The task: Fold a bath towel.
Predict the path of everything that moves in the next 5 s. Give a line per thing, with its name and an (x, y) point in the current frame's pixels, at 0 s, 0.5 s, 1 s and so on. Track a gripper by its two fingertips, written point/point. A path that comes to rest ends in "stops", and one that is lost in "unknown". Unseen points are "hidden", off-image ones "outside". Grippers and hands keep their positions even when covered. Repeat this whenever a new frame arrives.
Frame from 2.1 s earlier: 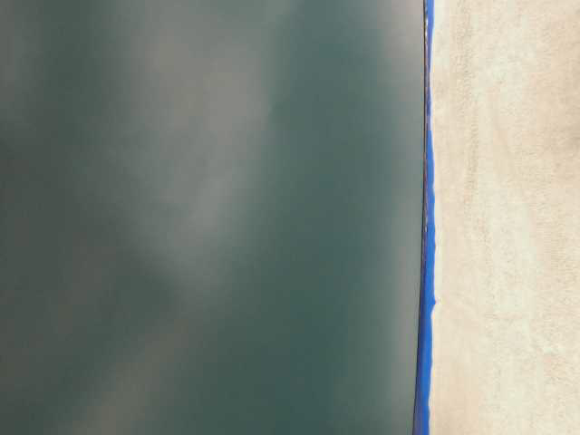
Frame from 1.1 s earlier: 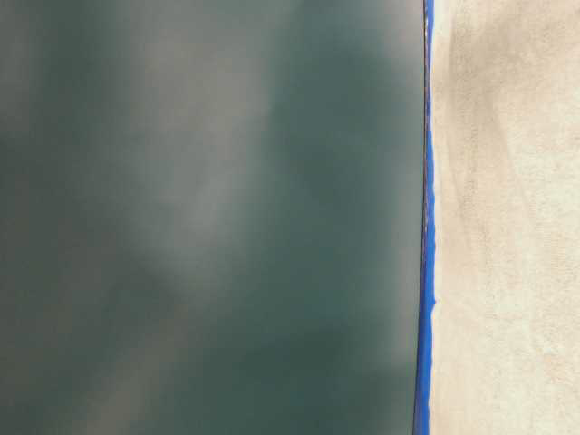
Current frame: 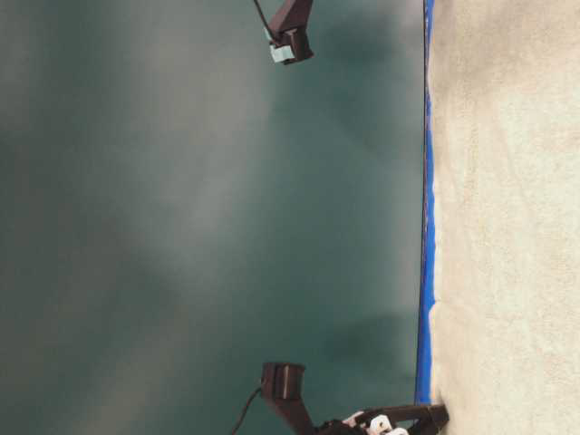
cream bath towel: (512, 217) (496, 220) (483, 219) (514, 207) (554, 198) (573, 195) (573, 195) (573, 195) (573, 195) (573, 195) (572, 217)
left gripper: (448, 412)/(448, 420) (401, 424)/(401, 430) outside outside outside outside outside outside outside outside outside

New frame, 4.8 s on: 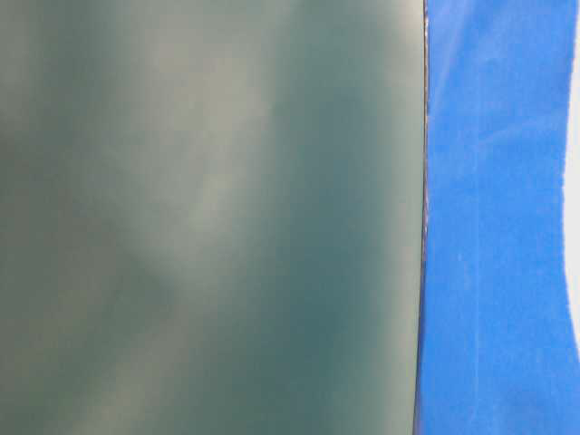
cream bath towel: (573, 195) (571, 254) (408, 219) (366, 219) (323, 218) (314, 213) (427, 193) (517, 176) (520, 172) stops
right gripper: outside outside outside outside outside outside outside (381, 86)/(382, 79) (353, 73)/(352, 68) outside outside

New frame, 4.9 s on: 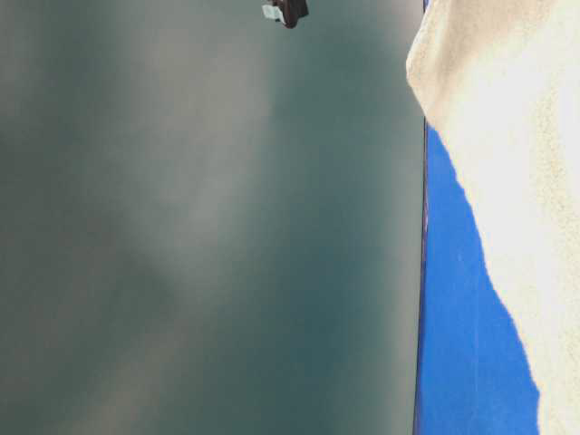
cream bath towel: (520, 172) (518, 170) (515, 169) (511, 180) (528, 220) (529, 233) stops
right gripper: outside outside outside (485, 59)/(482, 49) (546, 184)/(540, 172) (546, 237)/(528, 192) (472, 156)/(461, 127) (434, 81)/(432, 72) (435, 65)/(433, 57) (440, 62)/(439, 54) (453, 49)/(451, 41)

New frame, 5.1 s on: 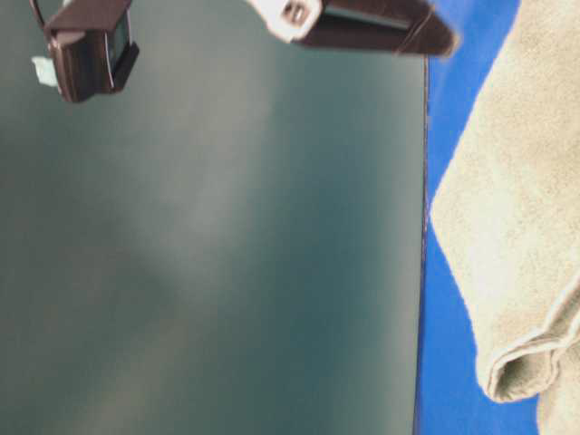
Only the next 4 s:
cream bath towel: (526, 231) (517, 221) (509, 211) (509, 220) stops
left gripper: outside outside (459, 44)/(444, 32) (495, 62)/(487, 55) outside outside outside outside outside

